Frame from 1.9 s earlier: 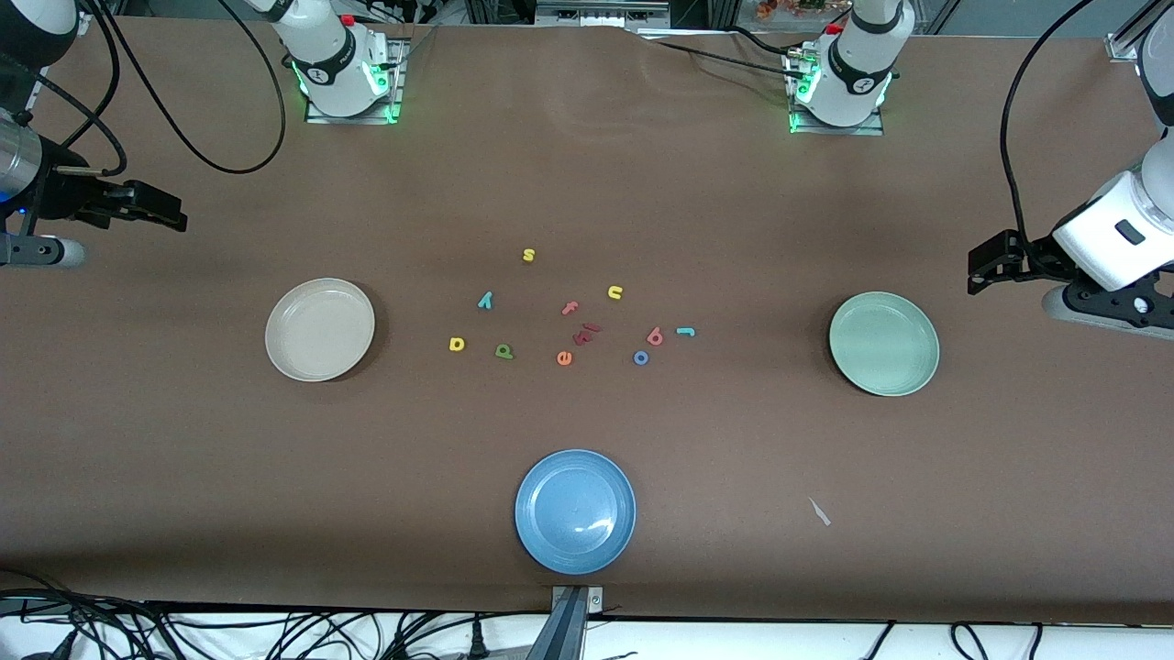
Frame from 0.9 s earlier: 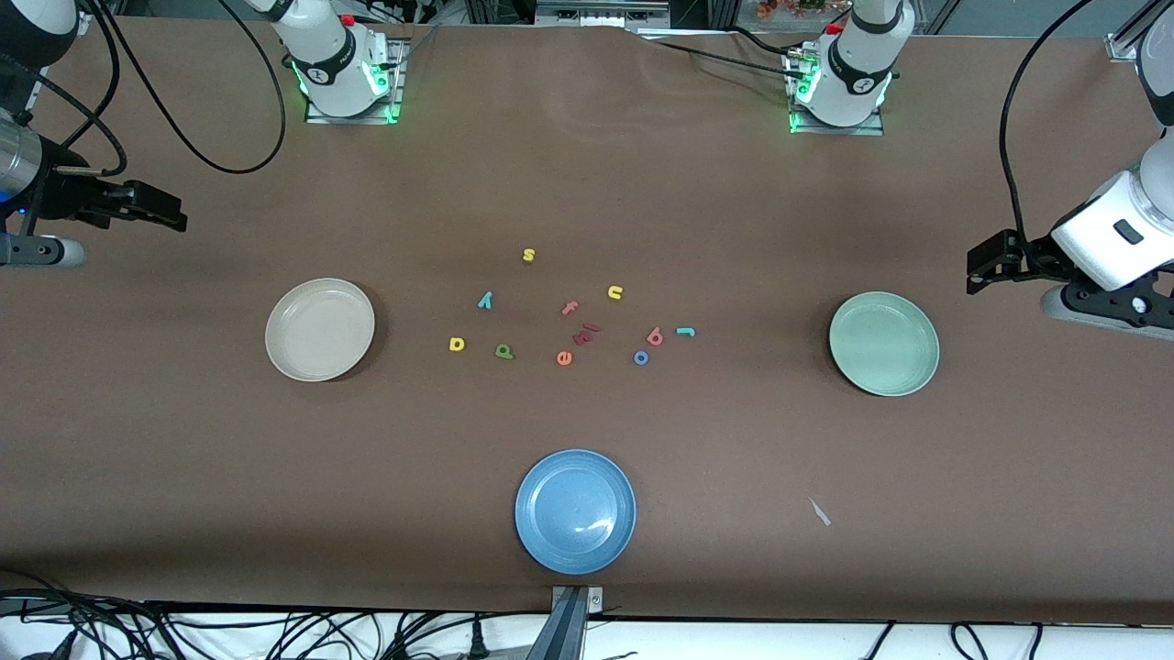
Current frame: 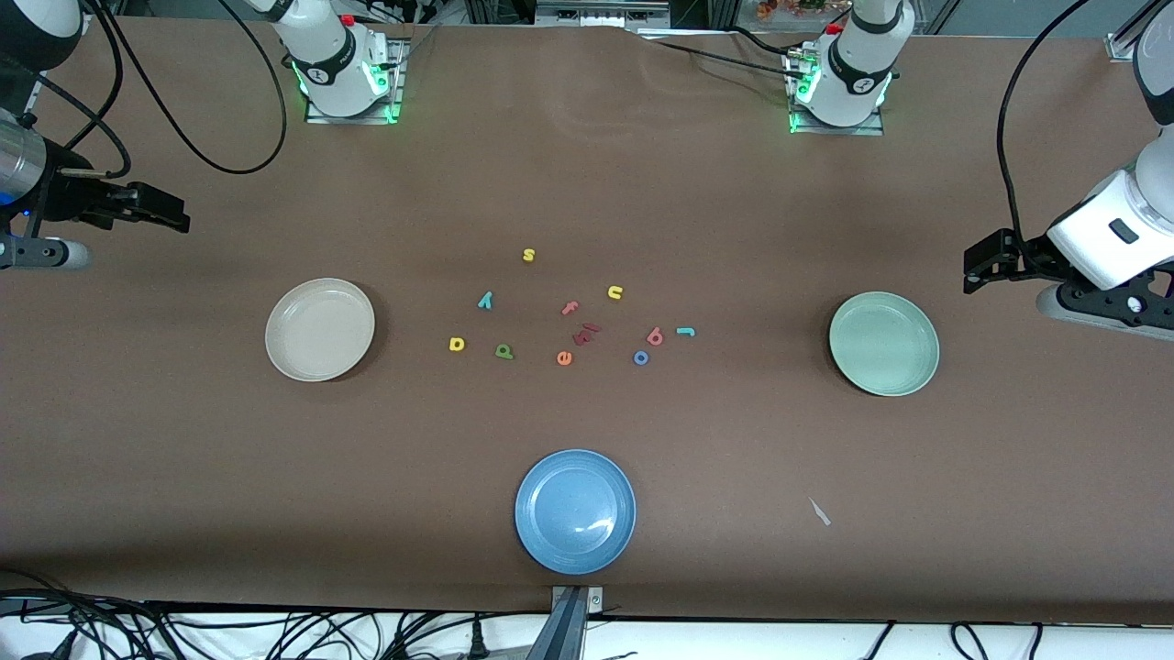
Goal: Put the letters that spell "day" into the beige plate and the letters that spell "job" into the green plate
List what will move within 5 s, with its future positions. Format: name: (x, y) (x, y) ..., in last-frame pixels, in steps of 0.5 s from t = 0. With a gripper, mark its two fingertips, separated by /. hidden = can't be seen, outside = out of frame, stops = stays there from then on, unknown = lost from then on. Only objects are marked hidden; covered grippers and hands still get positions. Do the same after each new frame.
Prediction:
robot's left gripper: (969, 286)/(1047, 301) (969, 286)/(1047, 301) (966, 286)/(1045, 301) (966, 286)/(1045, 301) (973, 290)/(1050, 304) (924, 290)/(997, 293) (807, 314)/(862, 282) (734, 346)/(767, 301) (684, 328)/(704, 289) (683, 337)/(695, 305) (685, 349)/(695, 318)
robot's right gripper: (116, 223)/(185, 226) (119, 224)/(189, 226) (136, 228)/(205, 228) (165, 230)/(233, 227) (235, 247)/(301, 241) (306, 275)/(367, 272) (347, 304)/(403, 301) (405, 328)/(456, 331) (426, 336)/(473, 342) (432, 342)/(476, 348) (438, 343)/(473, 348)

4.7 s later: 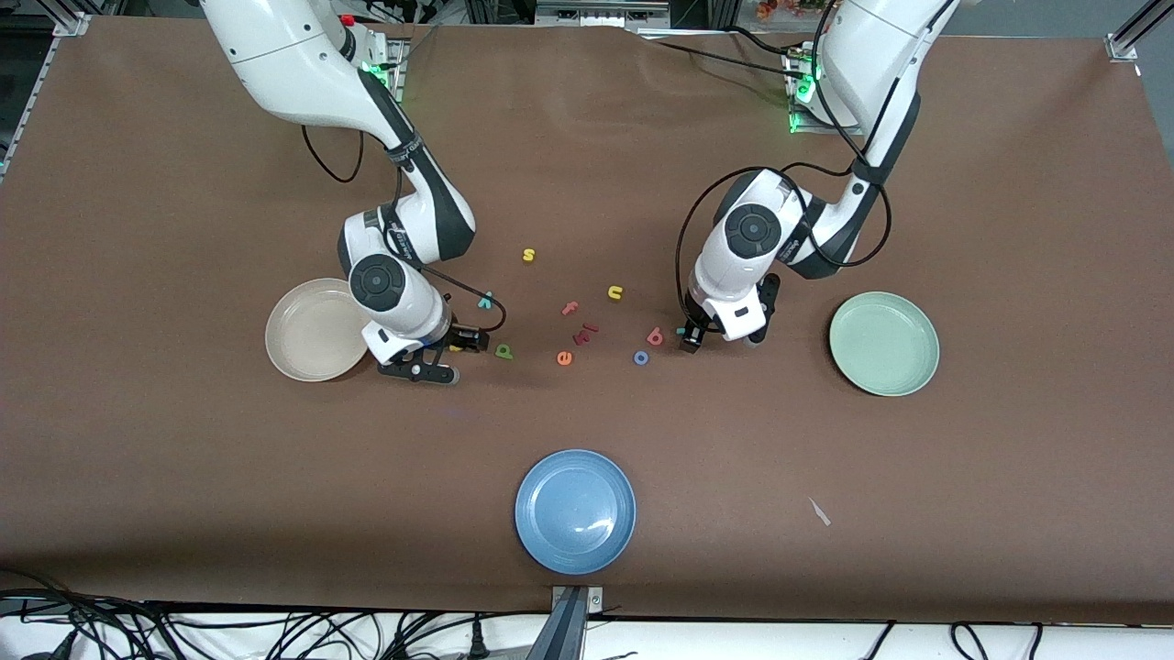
yellow letter a: (457, 343) (457, 343) (457, 343) (457, 343) hidden hidden hidden (341, 328) hidden (341, 328) (341, 328)
teal letter j: (684, 332) (684, 332) (684, 332) (684, 332) hidden hidden hidden (888, 321) (888, 315) hidden (888, 315)
robot's left gripper: (684, 343)/(695, 312) (685, 351)/(694, 322) (684, 349)/(690, 327) (686, 342)/(689, 335) (724, 358)/(727, 352) (850, 360)/(855, 355) (901, 336)/(908, 332) (892, 323)/(898, 320) (882, 335)/(907, 323) (810, 342)/(850, 310) (703, 343)/(737, 309)
robot's right gripper: (434, 342)/(475, 348) (440, 343)/(471, 347) (446, 344)/(465, 347) (448, 346)/(462, 348) (434, 344)/(448, 346) (374, 333)/(389, 333) (327, 323)/(342, 322) (315, 319)/(357, 317) (398, 303)/(443, 313) (444, 293)/(488, 306) (457, 291)/(498, 302)

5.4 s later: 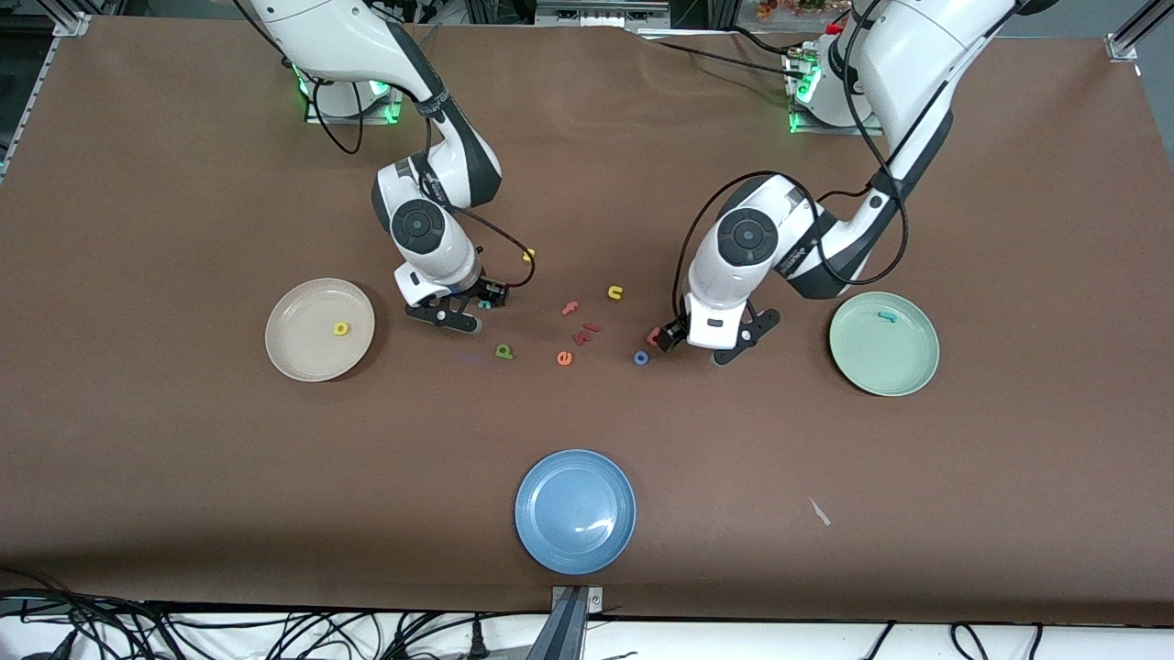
teal letter y: (486, 301) (486, 301) (468, 310) (421, 323) (355, 328) (345, 330) (360, 328) hidden hidden (360, 328) (360, 328)
red letter b: (655, 335) hidden hidden hidden hidden hidden hidden hidden hidden (862, 334) (862, 334)
robot's left gripper: (669, 343)/(706, 315) (648, 335)/(683, 312) (645, 346)/(676, 329) (643, 342)/(670, 327) (651, 340)/(663, 333) (673, 357)/(684, 349) (770, 354)/(784, 345) (882, 345)/(897, 338) (868, 341)/(882, 335) (844, 352)/(887, 330) (713, 362)/(747, 323)
robot's right gripper: (464, 294)/(495, 303) (475, 300)/(488, 303) (476, 306)/(484, 309) (419, 314)/(428, 316) (358, 318)/(367, 318) (329, 320)/(344, 319) (326, 322)/(374, 319) (384, 329)/(435, 322) (429, 347)/(477, 331) (462, 355)/(506, 332) (472, 364)/(513, 339)

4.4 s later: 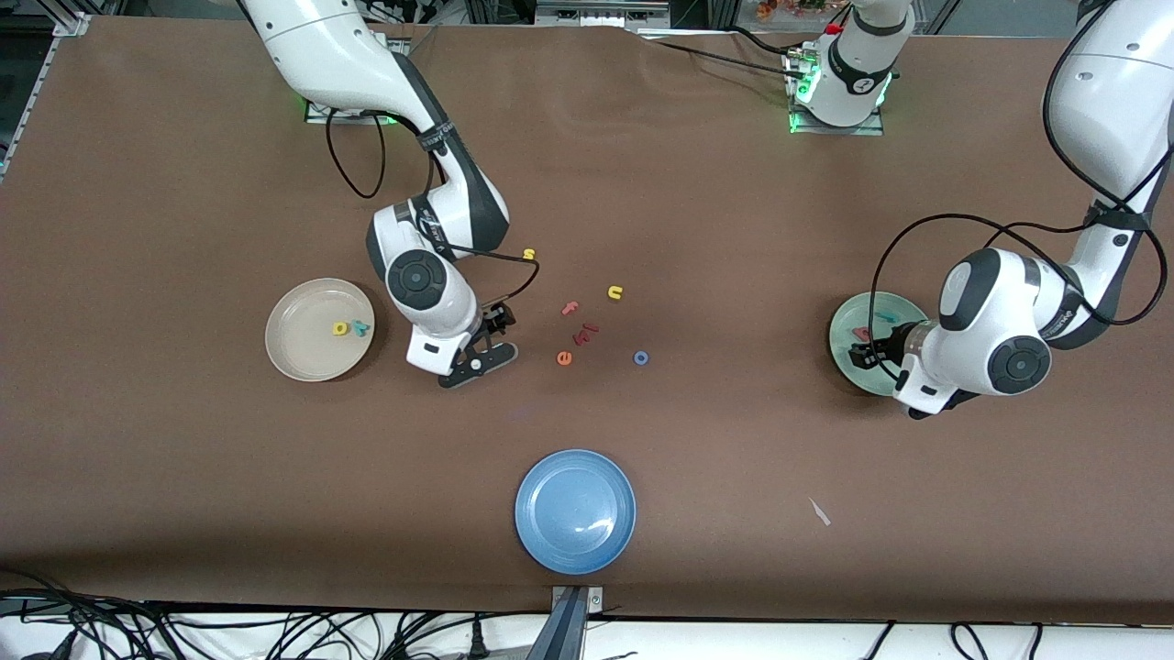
robot's left gripper: (856, 347)/(892, 331) (751, 356)/(788, 319) (659, 383)/(685, 342) (637, 376)/(657, 347) (627, 365)/(646, 340) (632, 365)/(645, 347) (635, 363)/(643, 351) (650, 380)/(658, 369) (789, 351)/(800, 341) (895, 335)/(908, 328) (890, 338)/(902, 332)
robot's right gripper: (454, 352)/(499, 331) (469, 362)/(511, 338) (484, 362)/(520, 339) (493, 359)/(515, 345) (497, 358)/(510, 349) (487, 362)/(500, 354) (406, 357)/(422, 350) (350, 331)/(365, 327) (319, 333)/(359, 324) (319, 318)/(372, 313) (325, 302)/(380, 300)

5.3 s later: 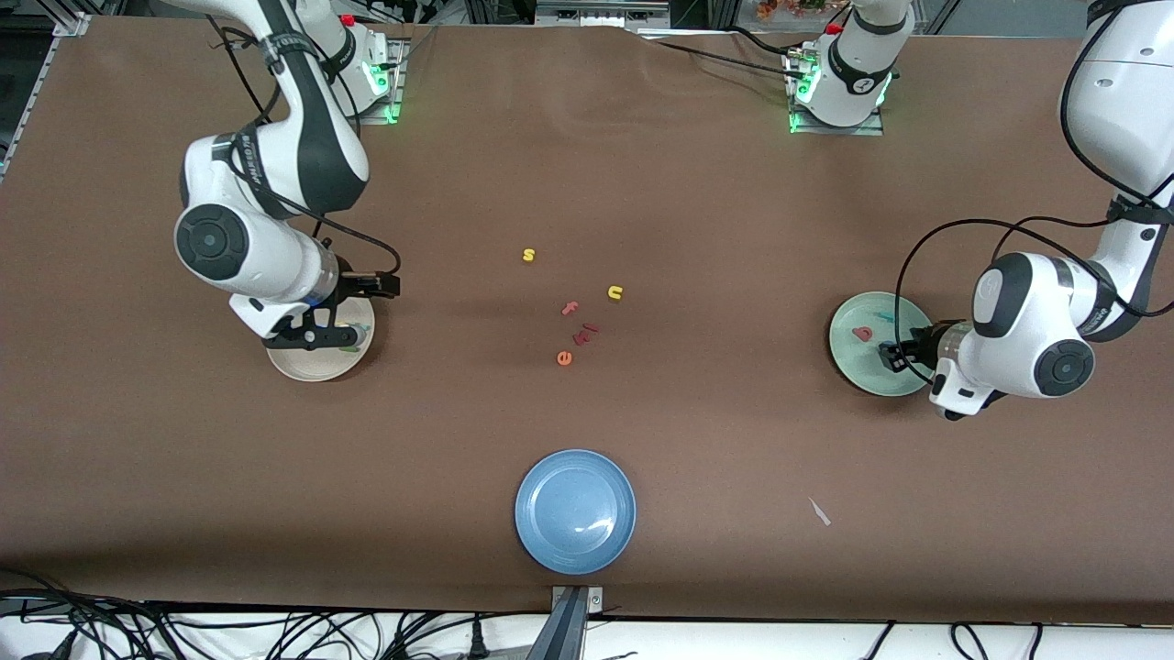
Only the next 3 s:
robot's left gripper: (885, 347)/(912, 333) (928, 384)/(976, 359) (978, 374)/(1040, 367) (982, 359)/(1056, 361) (964, 284)/(1047, 290) (930, 250)/(1013, 258) (950, 256)/(1030, 260)
robot's right gripper: (333, 294)/(388, 293) (243, 240)/(306, 239) (150, 198)/(220, 201) (132, 198)/(201, 199) (136, 201)/(206, 202) (133, 218)/(203, 219) (134, 224)/(204, 225)

